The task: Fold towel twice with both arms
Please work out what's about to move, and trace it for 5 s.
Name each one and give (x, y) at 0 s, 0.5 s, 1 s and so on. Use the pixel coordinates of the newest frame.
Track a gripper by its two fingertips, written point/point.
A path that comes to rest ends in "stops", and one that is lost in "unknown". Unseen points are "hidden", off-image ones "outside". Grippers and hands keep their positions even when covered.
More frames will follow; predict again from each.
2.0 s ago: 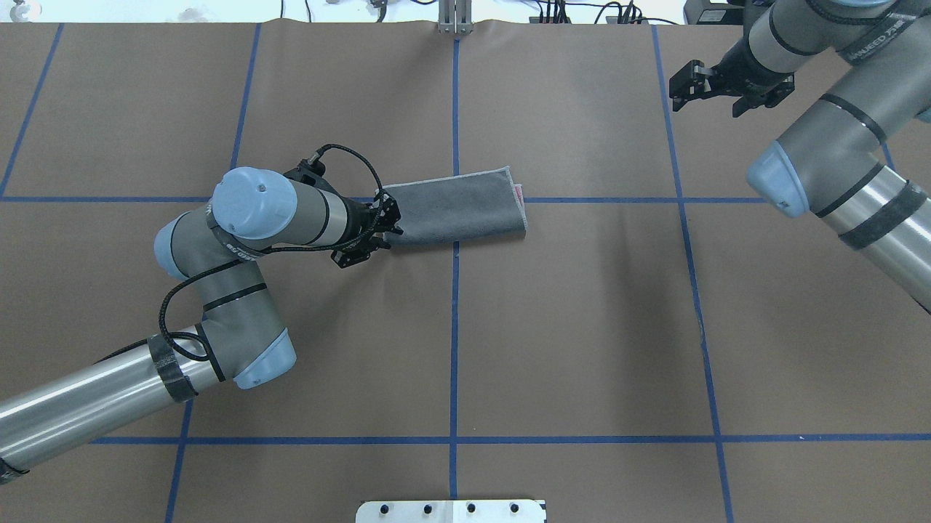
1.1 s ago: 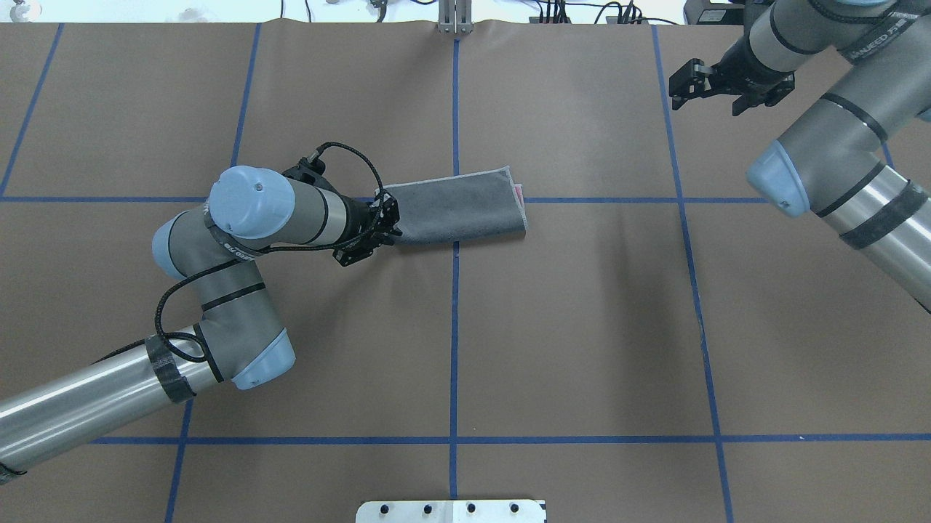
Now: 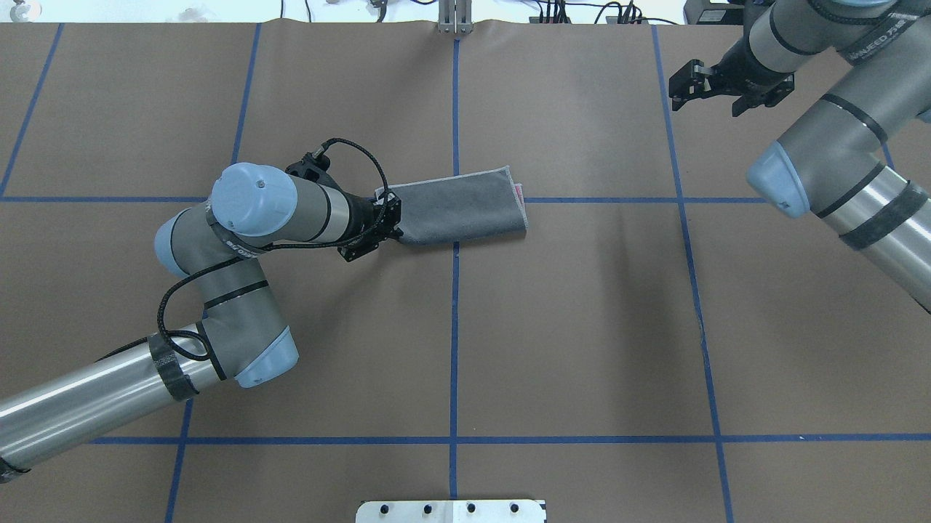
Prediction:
grey and pink towel: (452, 208) (467, 208) (463, 208) (449, 209) (420, 225) (429, 228) (443, 227) (457, 224) (463, 221) (464, 215) (466, 207)
robot's left gripper: (402, 235)/(404, 233) (427, 223)/(428, 223) (446, 212)/(446, 212) (415, 221)/(415, 221) (362, 246)/(363, 246) (381, 243)/(381, 243) (423, 228)/(424, 227) (467, 215)/(468, 214) (490, 211)/(491, 211) (488, 202)/(489, 202) (489, 189)/(489, 188)

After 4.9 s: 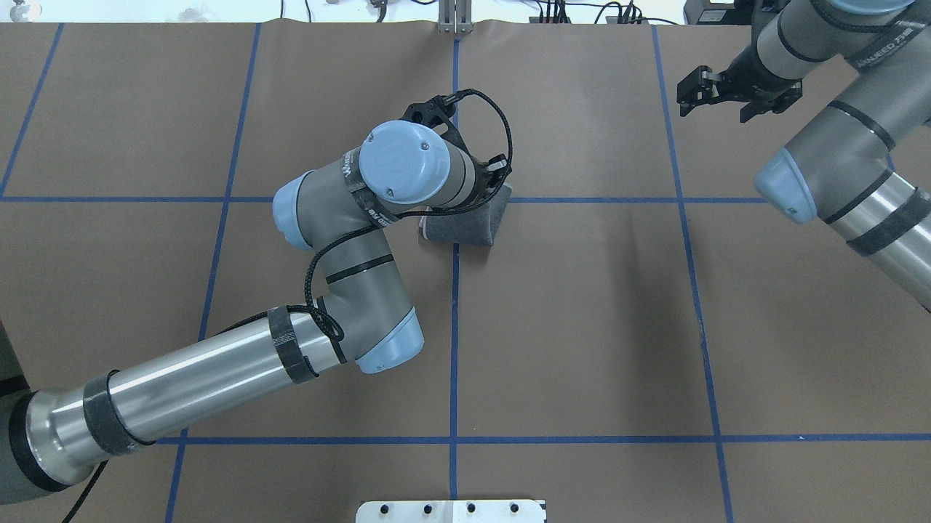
robot's left gripper: (488, 192)/(489, 191) (485, 176)/(485, 176) (477, 168)/(478, 167) (494, 164)/(494, 164) (491, 162)/(492, 162) (479, 164)/(500, 150) (473, 166)/(514, 139) (469, 165)/(517, 140) (407, 164)/(460, 152) (254, 148)/(310, 153) (37, 100)/(95, 121)
robot's right gripper: (684, 112)/(739, 118) (684, 112)/(739, 118) (683, 113)/(739, 118) (683, 112)/(739, 117) (684, 113)/(739, 118) (684, 113)/(739, 118) (684, 113)/(740, 118) (694, 117)/(750, 121) (763, 118)/(820, 116) (898, 131)/outside outside

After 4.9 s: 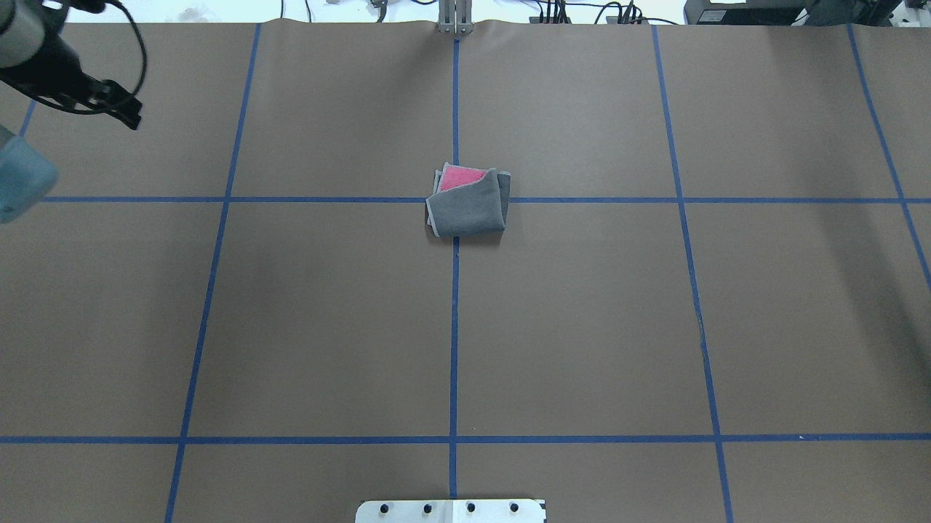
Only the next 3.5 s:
robot's left gripper: (82, 108)/(139, 126) outside outside outside outside stops

